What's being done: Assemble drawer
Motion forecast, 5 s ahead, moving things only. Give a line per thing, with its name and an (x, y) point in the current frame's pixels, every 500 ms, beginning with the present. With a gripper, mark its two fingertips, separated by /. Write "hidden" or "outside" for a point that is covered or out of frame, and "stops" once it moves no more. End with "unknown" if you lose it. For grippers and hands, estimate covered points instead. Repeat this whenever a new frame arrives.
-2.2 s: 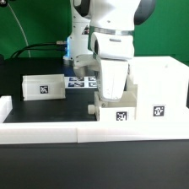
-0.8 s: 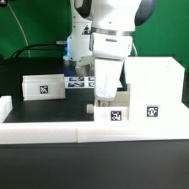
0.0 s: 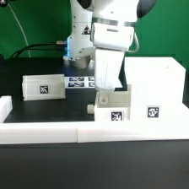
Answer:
white drawer housing: (155, 90) (155, 90) (155, 90) (155, 90) (155, 90) (157, 90) (160, 90) stops
white drawer with knob: (114, 109) (114, 109) (114, 109) (114, 109) (114, 109) (117, 109) (121, 109) (120, 110) (119, 111) (119, 111) (135, 110)
gripper: (104, 100)/(104, 94) (93, 90)/(94, 82) (83, 91)/(84, 82) (68, 98)/(70, 88) (78, 107)/(80, 96) (92, 108)/(94, 96) (98, 108)/(101, 95) (92, 108)/(95, 95) (87, 110)/(91, 97) (86, 110)/(90, 97) (103, 111)/(106, 97)

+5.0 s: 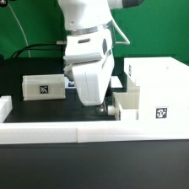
white drawer with knob: (135, 110) (141, 110) (146, 110) stops
gripper: (103, 111)/(106, 97) (112, 112)/(116, 98) (112, 112)/(115, 97) (92, 101)/(99, 89) (70, 89)/(81, 80) (69, 89)/(85, 80) (59, 80)/(82, 74) (55, 76)/(81, 72) (53, 77)/(78, 74) (50, 84)/(74, 82) (53, 90)/(77, 86)

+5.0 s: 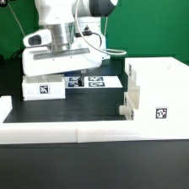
white drawer with knob: (44, 87) (44, 87) (43, 87) (44, 86) (52, 80) (62, 78) (70, 77) (71, 79) (76, 84) (84, 87) (91, 87)
gripper: (53, 90)/(77, 86) (51, 89)/(75, 87) (61, 88)/(63, 88) (62, 88)/(63, 88) (70, 79)/(71, 79) (83, 75)/(85, 74) (89, 75)/(91, 75) (86, 76)/(88, 76) (88, 82)/(90, 81) (89, 84)/(89, 84) (90, 84)/(90, 84)

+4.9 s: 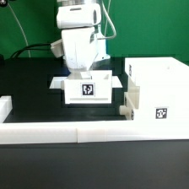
white drawer with knob: (87, 87) (103, 89) (108, 90) (111, 91) (112, 91) (110, 91) (111, 91) (114, 91) (117, 92) (119, 92) (119, 91)
gripper: (87, 85)/(88, 84) (99, 85)/(99, 85) (100, 86)/(100, 85) (104, 87)/(103, 87) (105, 87)/(105, 87) (102, 87)/(102, 87) (102, 87)/(102, 86) (104, 87)/(104, 86) (108, 87)/(108, 87) (109, 87)/(108, 87) (110, 87)/(110, 87)

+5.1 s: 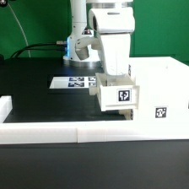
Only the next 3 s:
white drawer with knob: (119, 91) (119, 91) (119, 91) (119, 91) (120, 91) (131, 90) (142, 90)
gripper: (110, 87)/(110, 87) (110, 79)/(107, 72) (89, 73)/(87, 65) (78, 78)/(76, 70) (79, 89)/(78, 79) (96, 91)/(96, 79) (108, 91)/(108, 79)

